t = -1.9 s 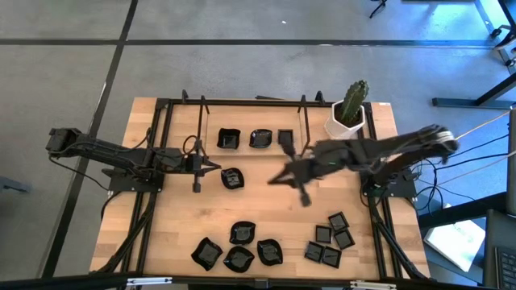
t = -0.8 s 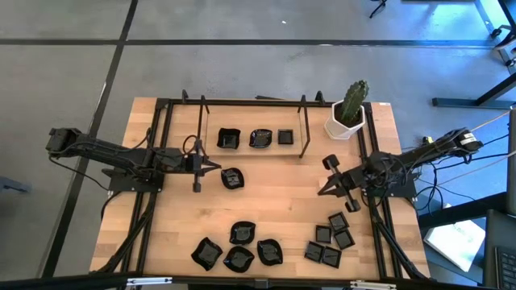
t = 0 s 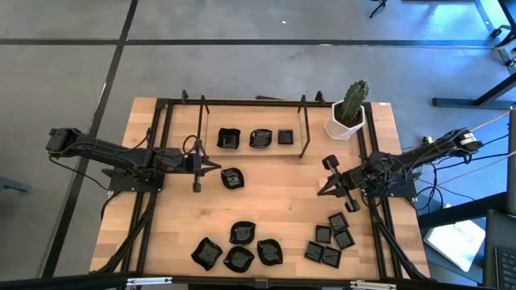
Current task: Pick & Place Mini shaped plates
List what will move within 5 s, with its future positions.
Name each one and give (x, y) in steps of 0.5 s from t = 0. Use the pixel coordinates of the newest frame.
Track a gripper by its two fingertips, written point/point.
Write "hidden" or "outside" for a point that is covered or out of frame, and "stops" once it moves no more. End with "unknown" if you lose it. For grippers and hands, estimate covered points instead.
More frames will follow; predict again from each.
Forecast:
black wavy square plate: (207, 254) (207, 254) (207, 254) (207, 254) (207, 254) (207, 254) (207, 254) (209, 249) (212, 243) (217, 219) (223, 183)
robot's left gripper: (222, 167)/(221, 167) (222, 168)/(222, 168) (222, 171)/(222, 171) (217, 198)/(217, 198) (211, 234)/(211, 236) (216, 238)/(212, 248) (214, 240)/(210, 249) (213, 242)/(212, 244) (212, 239)/(212, 239) (225, 187)/(225, 187) (234, 130)/(234, 131)

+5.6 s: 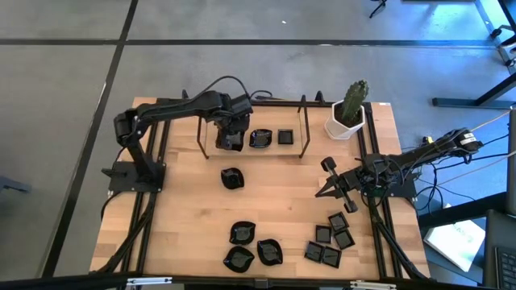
robot's left gripper: (232, 131)/(232, 131) (231, 125)/(231, 125) (225, 126)/(225, 126) (227, 127)/(227, 127) (225, 127)/(225, 128) (223, 121)/(222, 127) (228, 149)/(227, 151) (239, 188)/(239, 188) (229, 183)/(229, 183) (221, 176)/(221, 176) (222, 177)/(222, 177)

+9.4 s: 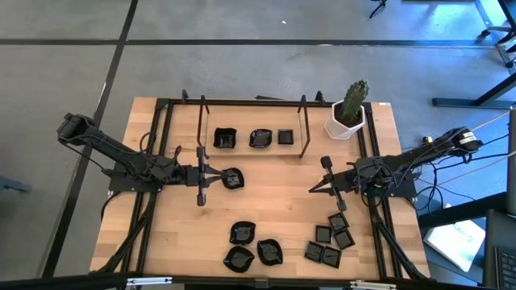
small black square plate: (339, 222) (339, 222) (339, 222) (339, 222) (339, 222) (338, 222) (335, 221) (323, 215) (309, 185) (296, 155) (285, 131)
small black square plate: (323, 234) (323, 234) (323, 234) (323, 234) (323, 234) (323, 234) (320, 234) (312, 233) (310, 233) stops
robot's right gripper: (309, 192)/(309, 191) (304, 200)/(304, 200) (319, 205)/(319, 204) (339, 215)/(339, 213) (337, 218)/(335, 209) (337, 218)/(336, 212) (337, 215)/(337, 215) (322, 213)/(322, 213) (299, 187)/(298, 186) (280, 123)/(280, 122) (289, 122)/(289, 122)

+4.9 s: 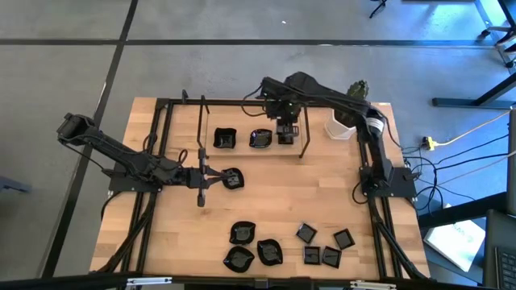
robot's right gripper: (287, 120)/(287, 120) (291, 130)/(291, 129) (288, 129)/(288, 129) (288, 130)/(288, 128) (291, 126)/(291, 124) (275, 152)/(274, 151) (297, 193)/(296, 192) (307, 201)/(306, 200) (291, 191)/(291, 190) (280, 186)/(280, 185) (280, 205)/(280, 205)

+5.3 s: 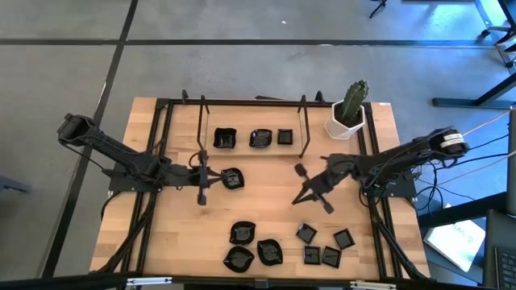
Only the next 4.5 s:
black leaf-shaped plate: (232, 178) (232, 178) (232, 178) (232, 178) (232, 178) (236, 179) (245, 175) (258, 151) (262, 132) (260, 135)
robot's left gripper: (227, 177)/(227, 177) (223, 184)/(222, 187) (227, 183)/(224, 190) (227, 181)/(223, 188) (227, 180)/(224, 186) (227, 185)/(227, 185) (238, 187)/(238, 187) (259, 161)/(259, 161) (263, 141)/(263, 141) (262, 144)/(262, 144)
robot's right gripper: (291, 204)/(291, 204) (306, 192)/(306, 192) (307, 194)/(306, 193) stops

